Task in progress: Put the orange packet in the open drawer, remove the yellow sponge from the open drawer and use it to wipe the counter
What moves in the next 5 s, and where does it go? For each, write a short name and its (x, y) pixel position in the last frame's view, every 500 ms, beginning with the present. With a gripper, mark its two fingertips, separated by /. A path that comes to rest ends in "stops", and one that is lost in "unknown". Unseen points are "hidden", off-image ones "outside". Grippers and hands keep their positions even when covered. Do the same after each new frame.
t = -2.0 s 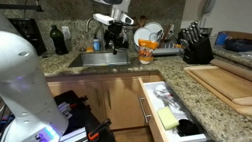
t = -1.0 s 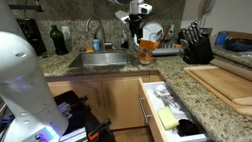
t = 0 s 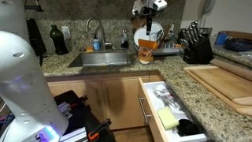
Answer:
orange packet: (147, 51) (147, 51) (147, 51) (147, 51) (147, 51) (148, 52) (157, 53) (156, 60) (151, 65) (156, 74) (162, 84)
gripper: (148, 35)/(148, 28) (149, 37)/(149, 30) (146, 44)/(147, 38) (146, 46)/(147, 40) (147, 48)/(148, 43) (148, 47)/(148, 45) (158, 46)/(158, 46) (158, 52)/(158, 52) (154, 57)/(154, 57) (160, 69)/(160, 69) (164, 80)/(164, 80)

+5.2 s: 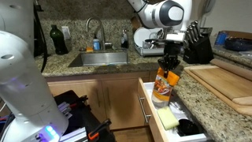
orange packet: (164, 88) (163, 85) (162, 83) stops
gripper: (166, 78)/(166, 78) (167, 68)/(167, 68) (165, 70)/(166, 70) (163, 70)/(167, 70) (169, 69)/(179, 68) (154, 65)/(167, 63) (153, 85)/(168, 83) (156, 85)/(170, 81) (162, 91)/(174, 86) (164, 95)/(178, 91) (159, 106)/(174, 103)

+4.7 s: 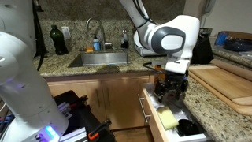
yellow sponge: (168, 118) (168, 118) (168, 118) (168, 118) (167, 118) (167, 118) (166, 119) (165, 121) (166, 117) (175, 104) (192, 85)
gripper: (161, 102)/(176, 99) (160, 105)/(175, 103) (169, 112)/(184, 109) (171, 114)/(186, 111) (165, 120)/(179, 118) (163, 118)/(177, 117) (166, 122)/(176, 122) (172, 125)/(174, 125) (172, 122)/(172, 122) (182, 105)/(183, 105) (202, 84)/(203, 84)

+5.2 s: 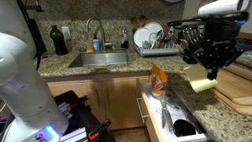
yellow sponge: (200, 78) (200, 76) (206, 77) (219, 97) (212, 106) (200, 99) (187, 77) (184, 83) (198, 97) (216, 112) (233, 127)
gripper: (212, 79)/(212, 79) (215, 78)/(215, 78) (218, 76)/(218, 76) (225, 106)/(225, 106) (220, 111)/(220, 111) (209, 106)/(209, 106) (193, 77)/(194, 77) (186, 83)/(187, 84) (202, 95)/(202, 95) (228, 120)/(228, 120) outside

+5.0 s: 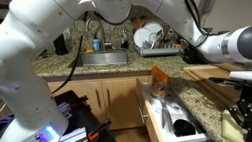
yellow sponge: (233, 127) (219, 109) (201, 92) (184, 80) (177, 77) (194, 94) (212, 118) (222, 121) (205, 103) (186, 84) (181, 72)
gripper: outside (227, 113)/(227, 114) (207, 96)/(207, 96) (185, 80)/(185, 80) (180, 76)/(180, 76) (202, 97)/(203, 97) (224, 129)/(224, 129) (235, 129)/(236, 129) (213, 104)/(213, 104) (192, 85)/(192, 85) (178, 68)/(178, 68)

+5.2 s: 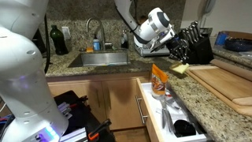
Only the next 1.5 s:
yellow sponge: (180, 68) (194, 82) (195, 86) (196, 89)
gripper: (184, 64)/(185, 64) (201, 78)/(201, 78) (201, 89)/(206, 89) (196, 84)/(213, 84)

